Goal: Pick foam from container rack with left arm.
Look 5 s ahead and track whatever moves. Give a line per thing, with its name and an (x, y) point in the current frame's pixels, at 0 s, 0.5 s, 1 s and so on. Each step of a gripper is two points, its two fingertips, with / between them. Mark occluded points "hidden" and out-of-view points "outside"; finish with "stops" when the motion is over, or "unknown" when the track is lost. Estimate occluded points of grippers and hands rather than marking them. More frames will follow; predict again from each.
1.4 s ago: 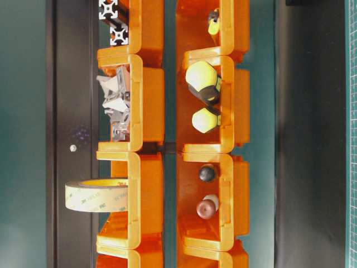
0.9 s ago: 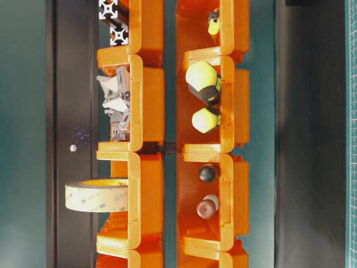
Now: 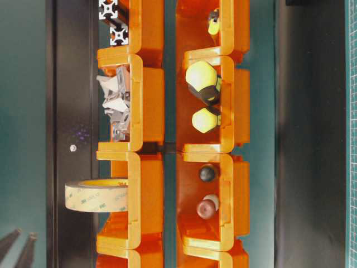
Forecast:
roll of 3M foam tape: (109, 196) (109, 196) (109, 196) (99, 197) (50, 199) (54, 203) (167, 214) (278, 224) (341, 207) hidden hidden
black two-finger gripper: (19, 231)/(33, 236) (38, 205)/(57, 221) (56, 180)/(80, 206) (59, 168)/(80, 195) (37, 171)/(43, 190) (69, 185)/(74, 203) (179, 221)/(196, 235) (284, 255)/(313, 266) (280, 222)/(314, 261) (259, 206)/(285, 253) (244, 198)/(264, 248)

